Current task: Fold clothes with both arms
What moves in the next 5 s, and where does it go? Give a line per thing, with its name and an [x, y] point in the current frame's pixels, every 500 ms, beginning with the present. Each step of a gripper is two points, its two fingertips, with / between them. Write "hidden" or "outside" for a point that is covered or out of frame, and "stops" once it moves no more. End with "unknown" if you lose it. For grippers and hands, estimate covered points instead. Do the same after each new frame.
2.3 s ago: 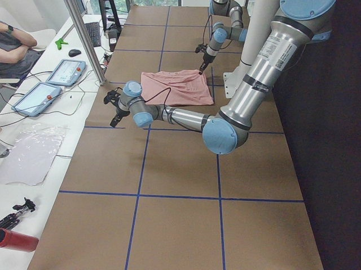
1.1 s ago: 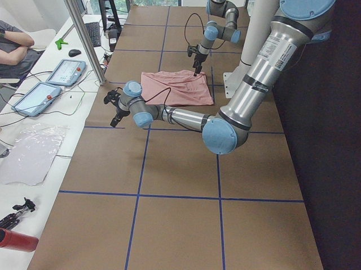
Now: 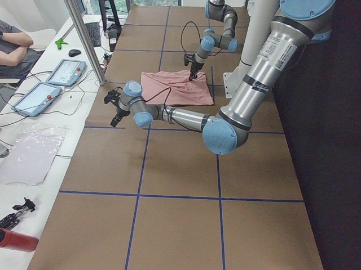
robot's left gripper: [114, 126]/[123, 115] [114, 126]/[123, 115] [114, 126]/[123, 115] [114, 126]/[123, 116] [114, 126]/[123, 116] [115, 127]/[124, 117] [115, 127]/[124, 117] [115, 127]/[124, 117] [124, 123]/[131, 111] [157, 112]/[161, 99] [186, 106]/[185, 94]
robot's right gripper: [190, 81]/[189, 79] [189, 80]/[189, 79] [188, 81]/[188, 78] [188, 82]/[188, 79] [185, 79]/[185, 79] [184, 74]/[184, 74] [185, 71]/[185, 71] [184, 71]/[184, 70] [188, 65]/[188, 60] [191, 60]/[191, 54] [190, 60]/[192, 55]

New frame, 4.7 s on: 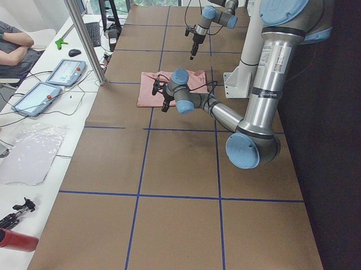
robot's left gripper: [170, 108]/[172, 96] [193, 106]/[192, 95] [206, 105]/[204, 95] [209, 105]/[207, 97] [209, 104]/[208, 97] [210, 103]/[209, 97] [210, 102]/[209, 99] stops
robot's right gripper: [190, 60]/[191, 54] [190, 60]/[192, 55] [190, 60]/[192, 55] [190, 60]/[192, 55] [190, 60]/[192, 55] [190, 60]/[192, 55] [190, 60]/[192, 55] [190, 61]/[192, 56] [191, 66]/[194, 63] [193, 72]/[197, 68] [196, 75]/[199, 71]

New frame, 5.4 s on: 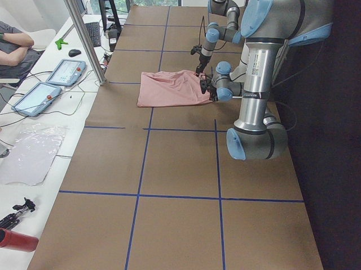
pink garment: [174, 89] [174, 89] [174, 89] [175, 88] [176, 88] [178, 87] [181, 87] [184, 87] stops
robot's left gripper: [210, 100]/[210, 99] [210, 99]/[210, 99] [210, 100]/[210, 99] [210, 99]/[210, 99] [211, 96]/[211, 95] [221, 77]/[221, 77] [219, 73]/[219, 73] [204, 81]/[204, 81] [181, 91]/[181, 91] [153, 105]/[156, 97] [150, 103]/[156, 93]
robot's right gripper: [197, 77]/[201, 73] [198, 78]/[201, 74] [198, 79]/[201, 75] [199, 77]/[199, 77] [199, 75]/[199, 75] [204, 58]/[204, 58] [205, 54]/[205, 54] [191, 62]/[192, 62] [172, 69]/[173, 68] [151, 73]/[155, 68] [151, 60]/[154, 52]

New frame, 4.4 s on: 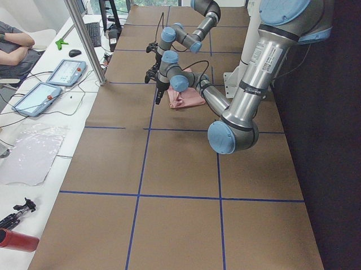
robot's left gripper: [155, 104]/[158, 98] [150, 103]/[156, 93] [145, 114]/[154, 104] [128, 165]/[144, 152] [145, 208]/[158, 189] [152, 213]/[162, 192] [153, 208]/[161, 187] [150, 202]/[157, 180] stops
robot's right gripper: [153, 75]/[157, 70] [150, 64]/[154, 57] [159, 32]/[160, 25] [170, 8]/[168, 2] [183, 6]/[182, 0] [190, 6]/[189, 1] stops

